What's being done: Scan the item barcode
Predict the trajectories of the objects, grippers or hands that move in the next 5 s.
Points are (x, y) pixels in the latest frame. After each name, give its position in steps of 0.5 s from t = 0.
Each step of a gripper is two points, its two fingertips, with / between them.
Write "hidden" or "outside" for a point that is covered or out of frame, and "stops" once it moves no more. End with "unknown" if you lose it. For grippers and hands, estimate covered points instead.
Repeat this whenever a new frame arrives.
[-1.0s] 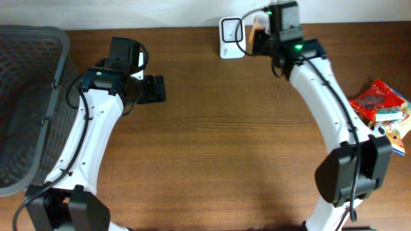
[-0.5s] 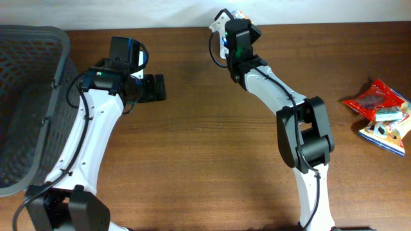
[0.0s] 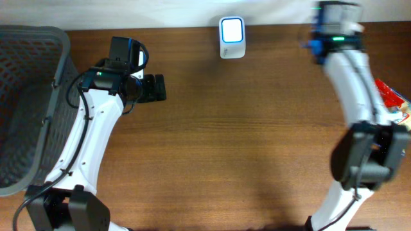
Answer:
robot's left gripper: (128, 94)/(160, 90) (128, 95)/(160, 90) (128, 94)/(161, 90) (128, 95)/(160, 90) (128, 95)/(160, 90) (128, 95)/(160, 90) (128, 95)/(160, 90) (128, 95)/(160, 90) (127, 101)/(160, 100) (112, 143)/(150, 152) (110, 145)/(147, 151)
robot's right gripper: (355, 44)/(355, 44) (388, 92)/outside (352, 100)/(389, 123) (314, 127)/(350, 142) (300, 143)/(334, 145) (285, 141)/(319, 134) (284, 142)/(316, 138) stops

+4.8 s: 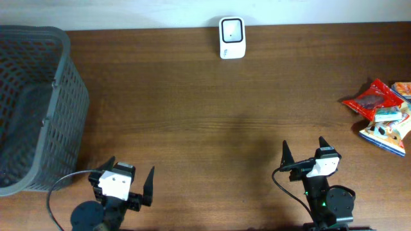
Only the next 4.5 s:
robot's left gripper: (114, 156)/(151, 165) (107, 142)/(143, 145) (101, 147)/(134, 144) stops

